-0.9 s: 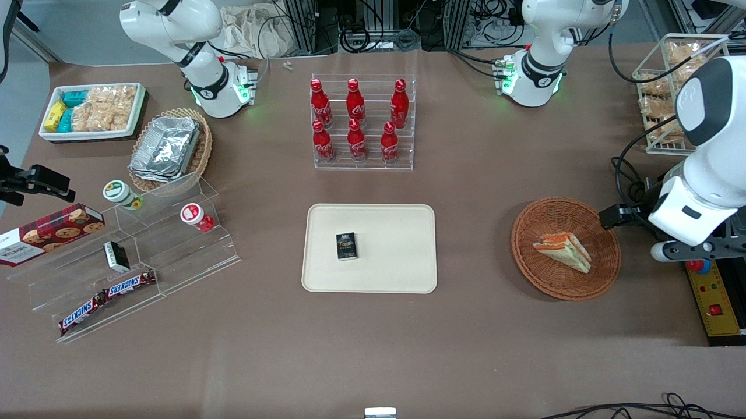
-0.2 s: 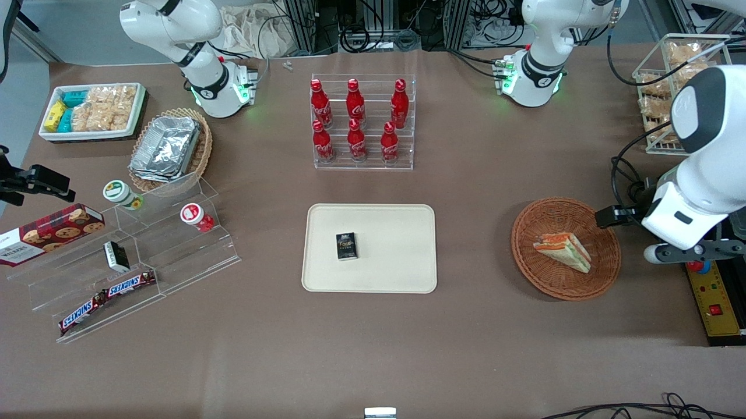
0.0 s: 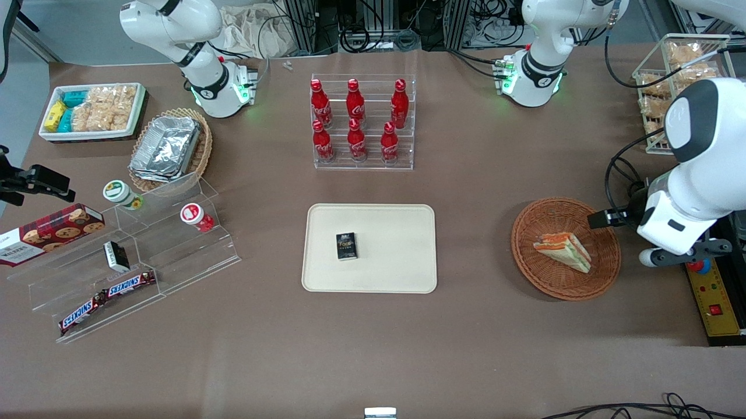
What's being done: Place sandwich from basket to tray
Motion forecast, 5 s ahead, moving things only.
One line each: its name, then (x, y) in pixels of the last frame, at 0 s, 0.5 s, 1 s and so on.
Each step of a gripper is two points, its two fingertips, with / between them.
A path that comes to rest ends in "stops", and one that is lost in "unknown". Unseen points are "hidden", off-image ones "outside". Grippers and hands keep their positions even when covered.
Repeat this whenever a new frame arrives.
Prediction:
wrapped triangular sandwich: (564, 250) (564, 250) (564, 250) (564, 250) (564, 250) (565, 250) (566, 249) (567, 248) (575, 242) (538, 239) hidden
gripper: (595, 232)/(637, 224) (581, 253)/(604, 226) (569, 267)/(581, 234) (574, 268)/(583, 235) (571, 265)/(580, 233) (569, 263)/(578, 233) (565, 259)/(573, 235) (567, 251)/(569, 245) (583, 246)/(586, 240) (543, 237)/(549, 233) (454, 243)/(460, 242)

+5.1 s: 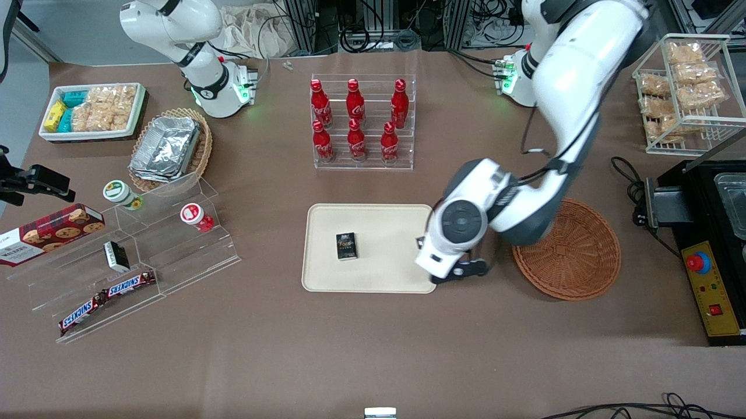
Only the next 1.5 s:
gripper: (438, 243)/(444, 242) (412, 242)/(417, 242) (407, 245)/(423, 244) (429, 243)/(465, 239)

